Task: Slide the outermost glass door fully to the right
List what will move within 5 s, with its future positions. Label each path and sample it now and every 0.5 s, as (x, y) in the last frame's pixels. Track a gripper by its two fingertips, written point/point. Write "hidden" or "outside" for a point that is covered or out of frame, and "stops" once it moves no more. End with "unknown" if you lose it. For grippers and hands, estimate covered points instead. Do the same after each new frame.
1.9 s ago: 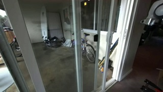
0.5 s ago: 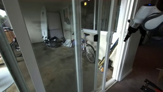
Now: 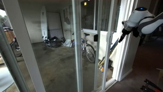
gripper: (122, 38)/(119, 42) (116, 39)/(114, 44) (113, 39)/(111, 44) (111, 38)/(109, 43) (110, 38)/(109, 43) (110, 38)/(110, 43) (110, 37)/(111, 43) (109, 36)/(112, 43) (109, 37)/(112, 42) (109, 41)/(110, 44) (110, 42)/(110, 42)

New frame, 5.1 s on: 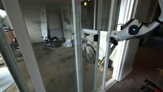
white-framed sliding glass door: (69, 45) (69, 45) (69, 45) (69, 45) (70, 45) (72, 45) (78, 45) (84, 45) (87, 45) stops
gripper: (110, 41)/(111, 42) (111, 41)/(111, 41) (110, 41)/(110, 41) (109, 39)/(110, 39) (109, 39)/(110, 39) (111, 38)/(111, 39) (114, 38)/(114, 38) (117, 36)/(117, 37) (127, 35)/(127, 35) (132, 34)/(132, 35) (121, 37)/(121, 37)

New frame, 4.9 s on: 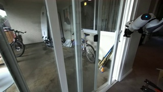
white-framed sliding glass door: (87, 45) (87, 45) (87, 45) (87, 45) (87, 45) (87, 45) (89, 44) (92, 44) (96, 44) (98, 44) (99, 44)
gripper: (124, 36)/(124, 36) (118, 38)/(118, 38) (118, 35)/(118, 36) (119, 35)/(119, 35) (118, 34)/(118, 35) (118, 34)/(118, 35) (118, 34)/(118, 35) (121, 34)/(121, 34) (123, 33)/(123, 33) (125, 32)/(125, 32) (129, 34)/(129, 34)

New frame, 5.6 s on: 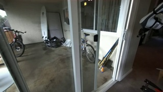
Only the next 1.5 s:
gripper: (138, 37)/(138, 37) (131, 41)/(131, 42) stops

